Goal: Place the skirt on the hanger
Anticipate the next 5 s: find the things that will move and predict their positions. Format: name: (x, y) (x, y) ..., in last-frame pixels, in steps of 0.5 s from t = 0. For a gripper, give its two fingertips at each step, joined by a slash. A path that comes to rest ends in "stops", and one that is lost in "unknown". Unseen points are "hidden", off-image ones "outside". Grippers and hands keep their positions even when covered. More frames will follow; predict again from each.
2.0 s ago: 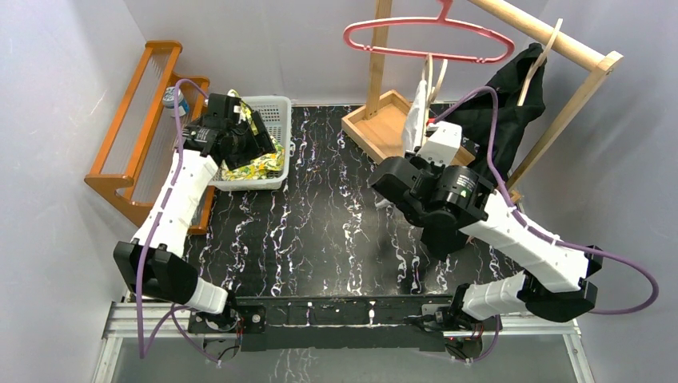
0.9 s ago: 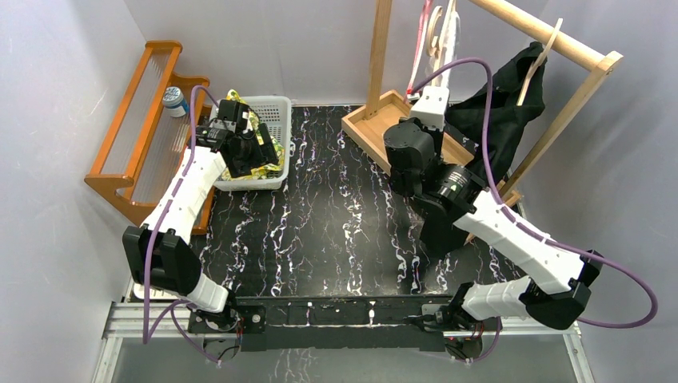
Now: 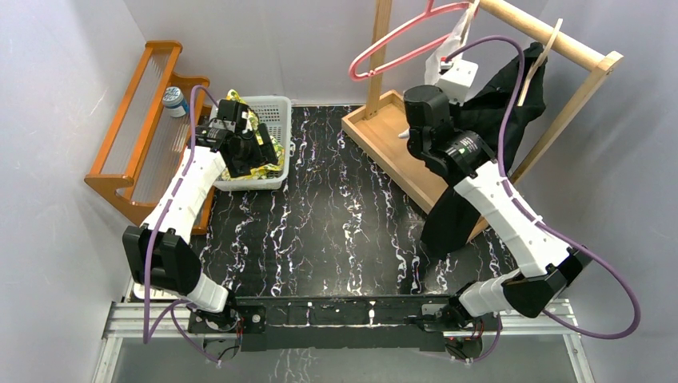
black garment on wooden hanger: (489, 143) (500, 148) (501, 148) (507, 153) (498, 153) (494, 143) (488, 139) (489, 136) stops
grey garment on wooden hanger: (447, 74) (479, 79) (482, 84) (472, 95) (464, 106) (468, 104) (463, 105) (463, 104) (462, 103) (466, 103) (469, 103)
robot's left gripper: (249, 172)/(275, 162) (250, 174)/(276, 164) (251, 174)/(276, 164) (250, 174)/(275, 164) (250, 176)/(276, 166) (247, 174)/(274, 164) (230, 170)/(259, 156) (234, 153)/(252, 142) (239, 132)/(251, 125) (245, 116)/(246, 116) (223, 64)/(225, 63)
robot's right gripper: (444, 108)/(444, 108) (465, 103)/(465, 103) (467, 106)/(467, 106) (454, 101)/(474, 112) (454, 84)/(479, 90) (403, 81)/(420, 74) (304, 153)/(315, 143) (310, 208)/(320, 200) (313, 203)/(324, 196) (319, 205)/(330, 197) (316, 183)/(331, 176)

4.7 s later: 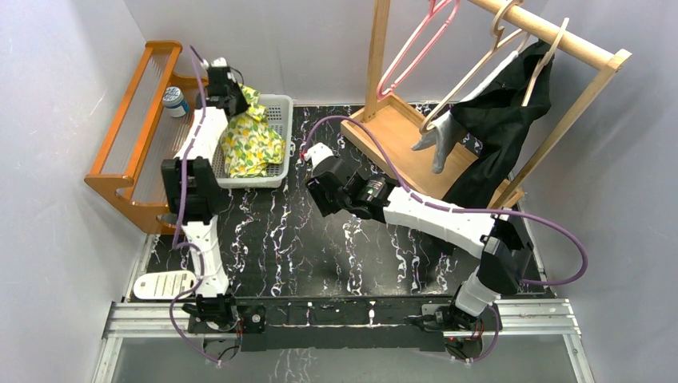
lemon-print skirt: (250, 139) (246, 159) (241, 179) (249, 216) (257, 245) (259, 247) (271, 252) (287, 255) (299, 258) (305, 256) (316, 248)
robot's left gripper: (242, 107)/(244, 106) (224, 70)/(225, 69) (216, 103)/(217, 103) (236, 185)/(241, 181) (220, 207)/(240, 189) (221, 210)/(242, 193) (240, 203)/(258, 190) (277, 192)/(299, 184) (309, 189)/(332, 184) (320, 186)/(327, 186) (313, 163)/(315, 163)
robot's right gripper: (318, 203)/(329, 196) (317, 180)/(333, 172) (316, 180)/(335, 167) (314, 188)/(333, 177) (308, 231)/(322, 221) (299, 235)/(299, 235) (337, 262)/(337, 262) (358, 276)/(358, 276) (372, 275)/(372, 275) (375, 274)/(375, 274) (384, 226)/(384, 226)

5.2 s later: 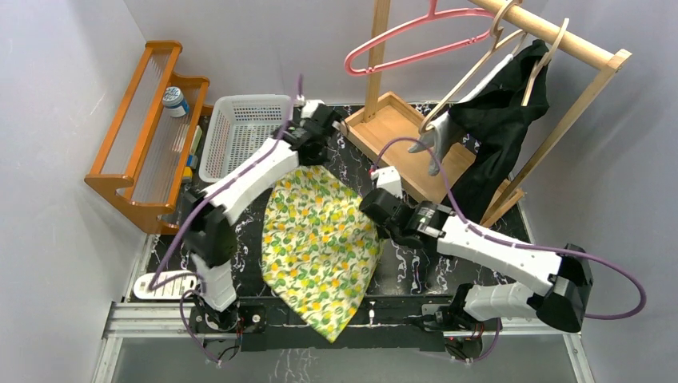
lemon-print skirt: (320, 245) (349, 182) (318, 210) (328, 185) (341, 162) (334, 201) (331, 223) (332, 224) (334, 226) (336, 230) (337, 232)
robot's left gripper: (311, 159)/(313, 159) (268, 117)/(270, 116) (254, 222)/(255, 221) (258, 192)/(260, 191) (291, 94)/(293, 93) (258, 196)/(263, 193) (256, 209)/(270, 202) (271, 238)/(283, 233) (265, 251)/(277, 246) (274, 234)/(286, 230) (267, 257)/(278, 252)
robot's right gripper: (384, 222)/(384, 222) (399, 170)/(399, 170) (371, 252)/(371, 252) (375, 217)/(375, 217) (418, 121)/(418, 121) (371, 221)/(371, 221) (357, 234)/(369, 227) (366, 261)/(379, 256) (391, 279)/(399, 277) (376, 273)/(387, 270) (387, 288)/(396, 287)

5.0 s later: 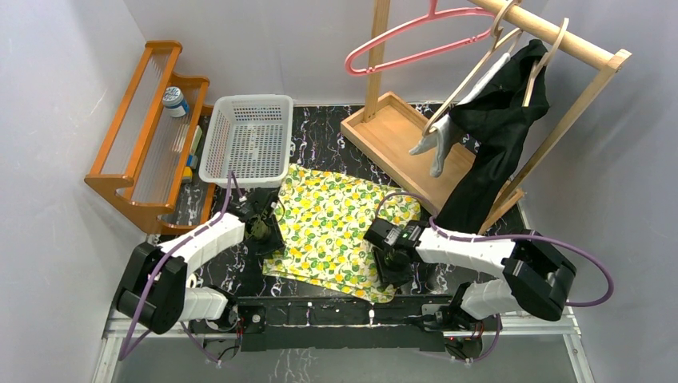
lemon-print skirt: (337, 232) (344, 237) (344, 238) (341, 235) (338, 232) (338, 232) (334, 229) (333, 233) (333, 239) (333, 246) (333, 246)
black garment on wooden hanger: (496, 135) (498, 135) (495, 137) (495, 138) (495, 139) (500, 145) (506, 148) (506, 147) (505, 147) stops
robot's left gripper: (271, 256)/(281, 252) (268, 226)/(281, 223) (298, 220)/(311, 219) (296, 213)/(306, 215) (293, 207)/(303, 209) (309, 197)/(321, 199) (344, 242)/(361, 254) (346, 262)/(358, 272) (348, 280)/(349, 281) (345, 266)/(356, 277) (315, 222)/(332, 226)
robot's right gripper: (383, 288)/(393, 286) (382, 269)/(396, 267) (391, 224)/(399, 224) (402, 221)/(411, 221) (413, 225)/(421, 224) (398, 216)/(407, 216) (397, 242)/(405, 243) (398, 243)/(406, 245) (400, 242)/(408, 244) (406, 232)/(415, 233) (386, 230)/(396, 232)

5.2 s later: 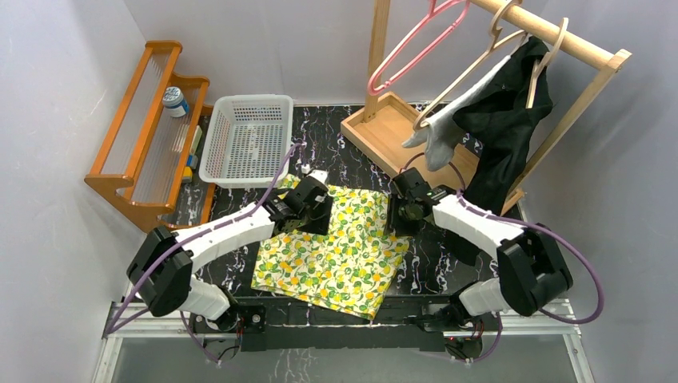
lemon-print skirt: (333, 246) (335, 246) (352, 236) (353, 220) stops
black garment on wooden hanger: (501, 143) (499, 142) (504, 146) (504, 146) (501, 143) (502, 146) (508, 148) (495, 142) stops
robot's left gripper: (309, 223)/(327, 227) (298, 233)/(315, 234) (317, 211)/(333, 214) (329, 189)/(344, 191) (326, 173)/(342, 175) (299, 121)/(329, 127) (287, 116)/(321, 121) (262, 122)/(297, 120) (274, 151)/(305, 146) (278, 158)/(308, 151) (281, 160)/(310, 153)
robot's right gripper: (385, 232)/(395, 234) (398, 242)/(407, 244) (406, 241)/(415, 243) (396, 241)/(406, 243) (381, 249)/(390, 248) (354, 221)/(364, 215) (327, 218)/(336, 207) (335, 102)/(358, 97) (386, 52)/(417, 55) (389, 55)/(411, 57) (415, 52)/(415, 52)

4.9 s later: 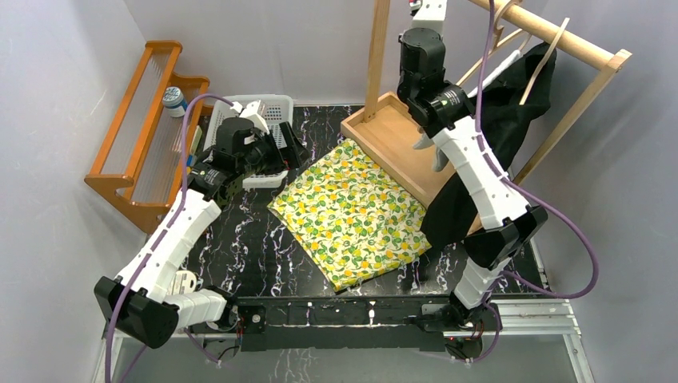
pink plastic hanger: (422, 32) (422, 44) (379, 85) (333, 139) (319, 179) (322, 194) (321, 206) (320, 212) (319, 213) (306, 232) (293, 251)
robot's left gripper: (282, 160)/(311, 153) (283, 160)/(311, 153) (287, 154)/(315, 145) (277, 140)/(303, 128) (274, 155)/(297, 136) (279, 158)/(300, 158) (306, 180)/(305, 191) (305, 192)/(304, 199) (304, 193)/(304, 200) (305, 195)/(305, 198) (296, 178)/(299, 180)
robot's right gripper: (422, 50)/(422, 50) (429, 61)/(429, 61) (396, 111)/(396, 111) (362, 163)/(362, 163) (347, 186)/(347, 186) (355, 203)/(355, 203) (360, 216)/(360, 216) (360, 217)/(360, 217) (346, 207)/(357, 192) (317, 206)/(325, 192) (324, 233)/(335, 219)

